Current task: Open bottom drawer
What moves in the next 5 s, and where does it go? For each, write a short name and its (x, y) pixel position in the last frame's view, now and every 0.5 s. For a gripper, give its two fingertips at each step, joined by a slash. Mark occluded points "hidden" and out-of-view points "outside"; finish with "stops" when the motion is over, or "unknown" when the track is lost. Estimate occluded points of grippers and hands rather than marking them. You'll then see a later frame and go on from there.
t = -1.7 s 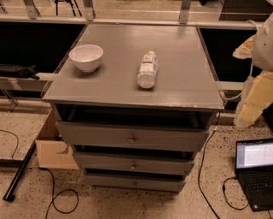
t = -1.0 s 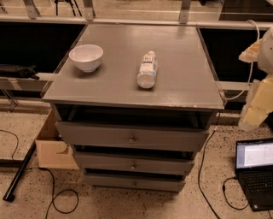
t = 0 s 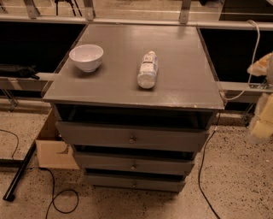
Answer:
robot gripper: (248, 71)/(255, 142) (238, 88)/(247, 153) (229, 105)/(239, 164) (225, 121)/(239, 175) (234, 133)/(257, 192) (238, 136)/(260, 195) (238, 149)/(260, 207) (234, 165)/(256, 217) (225, 175)/(243, 217) (224, 176)/(240, 217) (221, 180)/(235, 217)

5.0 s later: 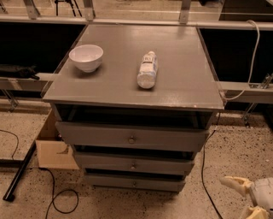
robot gripper: (221, 180)/(235, 217) (214, 189)/(226, 217) (208, 198)/(218, 217) (198, 204)/(206, 217) (195, 209)/(200, 217) (191, 205)/(195, 217) (187, 200)/(190, 217) (184, 198)/(185, 217) (182, 196)/(181, 217) (184, 193)/(179, 217) (184, 195)/(177, 217)

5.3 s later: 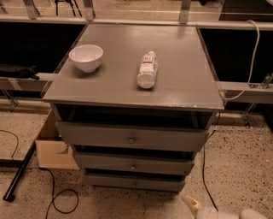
robot gripper: (183, 197)/(175, 217) (183, 204)/(172, 217) (182, 204)/(169, 217) (180, 201)/(166, 217) (179, 198)/(163, 217) (175, 198)/(159, 217) (172, 198)/(155, 217) (172, 197)/(154, 217) (171, 192)/(154, 217) stops

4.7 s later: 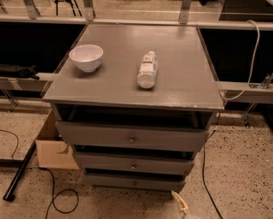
robot gripper: (173, 192)/(155, 217) (173, 192)/(154, 217) (174, 192)/(154, 217) (174, 198)/(148, 217) (174, 201)/(145, 217) (167, 198)/(139, 217) (163, 195)/(136, 217) (161, 193)/(136, 217) (160, 192)/(136, 217) (169, 188)/(146, 217) (172, 185)/(151, 217)

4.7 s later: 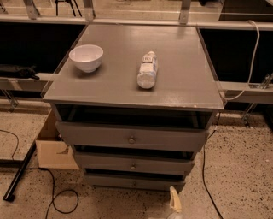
robot gripper: (172, 187)/(149, 217) (172, 185)/(151, 216) (173, 182)/(153, 213) (172, 180)/(155, 211) (170, 178)/(154, 209) (167, 176)/(154, 207) (168, 177)/(156, 208) (175, 182)/(161, 213) (177, 183)/(163, 215) (167, 179)/(157, 210) (164, 178)/(155, 210)

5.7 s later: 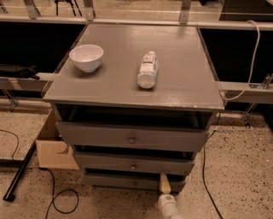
robot gripper: (163, 174)/(155, 204) (162, 174)/(153, 205) (162, 175)/(151, 207) (162, 175)/(150, 206) (162, 174)/(149, 204) (163, 173)/(151, 203) (162, 173)/(149, 202) (161, 172)/(147, 199) (161, 170)/(145, 196) stops

